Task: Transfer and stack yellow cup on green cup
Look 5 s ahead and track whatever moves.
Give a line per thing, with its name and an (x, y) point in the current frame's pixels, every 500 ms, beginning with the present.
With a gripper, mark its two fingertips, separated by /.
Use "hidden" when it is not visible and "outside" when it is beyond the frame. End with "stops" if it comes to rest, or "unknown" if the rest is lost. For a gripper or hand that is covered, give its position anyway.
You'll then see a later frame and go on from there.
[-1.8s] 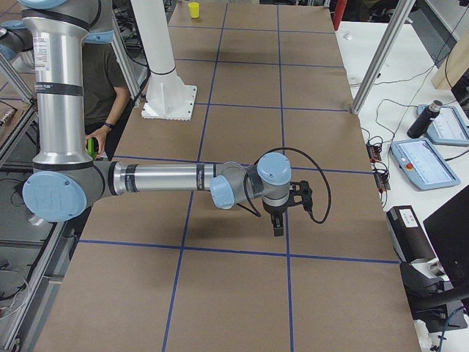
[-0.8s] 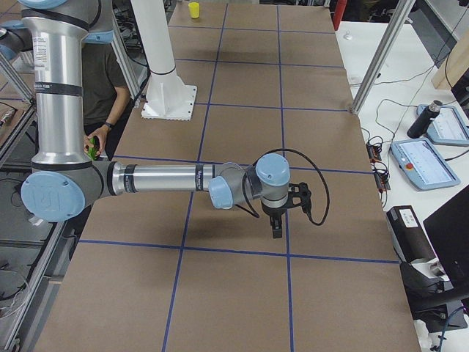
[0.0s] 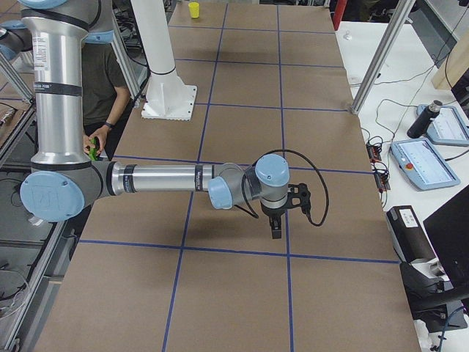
robot's left gripper: outside outside outside outside/(256, 2) (251, 10)/(254, 13) (246, 21)/(253, 25) (239, 16)/(247, 21) (235, 16)/(244, 21) (226, 12)/(237, 17) (219, 13)/(230, 16) (210, 11)/(222, 11)
robot's right gripper: (273, 209)/(276, 234) (273, 209)/(276, 233) (272, 208)/(275, 232) (267, 207)/(269, 231) (265, 205)/(267, 230) (265, 207)/(266, 231) (265, 207)/(266, 231) (266, 201)/(269, 226) stops

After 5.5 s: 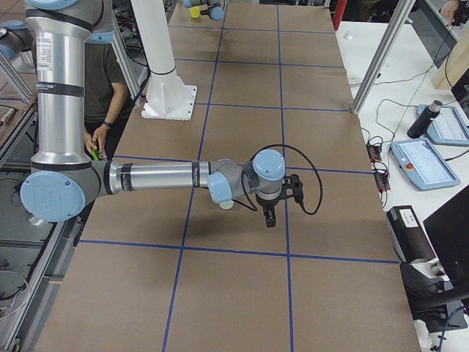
robot's left gripper: (203, 11)/(214, 10) (194, 16)/(205, 15) (193, 14)/(204, 13) (190, 15)/(201, 13) (188, 14)/(199, 12) (187, 14)/(198, 13) (187, 14)/(198, 12) (190, 7)/(197, 6) outside outside outside
robot's right gripper: (265, 199)/(269, 222) (263, 197)/(268, 219) (262, 196)/(269, 217) (262, 194)/(269, 216) (262, 194)/(269, 216) (263, 194)/(269, 215) (263, 194)/(269, 215) (262, 193)/(269, 215) (261, 194)/(267, 216) (263, 193)/(268, 215) (268, 190)/(273, 212)

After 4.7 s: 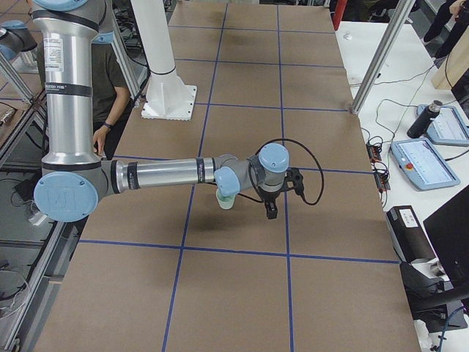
robot's left gripper: outside outside outside outside outside outside outside outside (205, 2)/(213, 2) (210, 4)/(218, 3) (218, 7)/(226, 6)
robot's right gripper: (265, 193)/(270, 214) (269, 189)/(274, 211) (269, 186)/(273, 208) (268, 185)/(272, 207) (267, 186)/(271, 208) (267, 186)/(271, 208) stops

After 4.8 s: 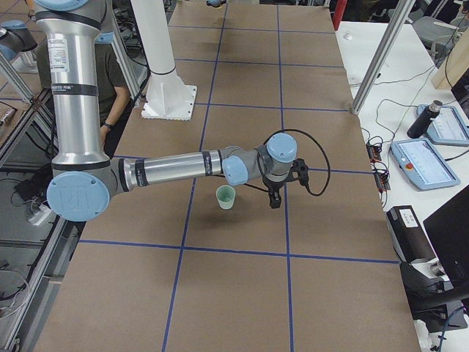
yellow cup: hidden hidden hidden (265, 15) (273, 32) (279, 44) hidden hidden hidden hidden (266, 98)
robot's left gripper: (213, 4)/(221, 3) (232, 10)/(240, 9) (244, 13)/(252, 14) (261, 20)/(268, 23) (277, 29)/(283, 34) (274, 52)/(278, 58) (274, 62)/(277, 68) (279, 79)/(280, 84) (278, 91)/(276, 97) (274, 95)/(268, 101) (273, 96)/(265, 101)
robot's right gripper: (268, 182)/(272, 204) (267, 183)/(272, 205) (268, 184)/(272, 206) (270, 181)/(275, 202) (270, 175)/(274, 196) (275, 157)/(279, 177) (282, 130)/(284, 149) (283, 113)/(284, 130) (284, 101)/(285, 118) (284, 93)/(286, 110) (280, 91)/(282, 107)

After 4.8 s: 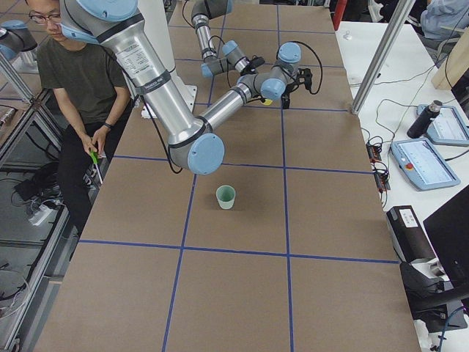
yellow cup: (266, 98) (265, 98) (264, 97) (264, 97) (264, 97) (264, 97) (263, 96) (263, 96) hidden hidden (244, 183)
robot's left gripper: (273, 96)/(265, 101) (273, 96)/(265, 101) (273, 95)/(265, 101) (273, 96)/(264, 101) (272, 96)/(264, 101) (272, 96)/(263, 102) (271, 96)/(262, 102) (271, 93)/(260, 100) (270, 90)/(259, 97) (282, 88)/(275, 95) (295, 82)/(292, 89)
robot's right gripper: (283, 92)/(284, 108) (275, 89)/(277, 106) (268, 92)/(270, 108) (267, 95)/(268, 107) (267, 94)/(268, 107) (267, 96)/(268, 104) (267, 98)/(267, 99) (268, 98)/(268, 98) (277, 107)/(277, 108) (268, 143)/(268, 143) (249, 177)/(249, 178)

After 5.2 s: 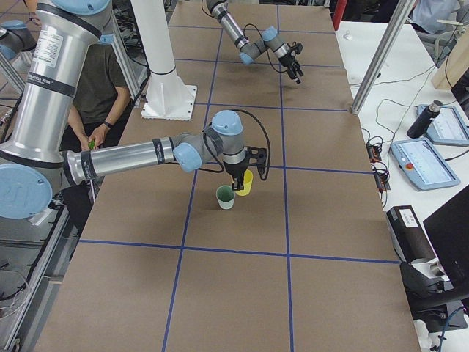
yellow cup: (244, 183) (237, 184) (232, 185) (229, 186) (227, 187) (227, 190) (226, 192) stops
robot's left gripper: (302, 76)/(299, 82) (309, 59)/(308, 66) (303, 37)/(301, 42) (292, 32)/(290, 36) (292, 31)/(290, 35) (294, 19)/(289, 24) (288, 6)/(283, 11) outside/(272, 1) outside/(270, 0) outside outside
robot's right gripper: (242, 187)/(242, 188) (233, 189)/(233, 190) (232, 191)/(232, 192) (230, 190)/(230, 191) (227, 191)/(226, 192) (226, 194)/(226, 195) (229, 194)/(228, 195) (231, 196)/(231, 197) (232, 188)/(231, 202) (238, 185)/(237, 205) (262, 199)/(259, 221)

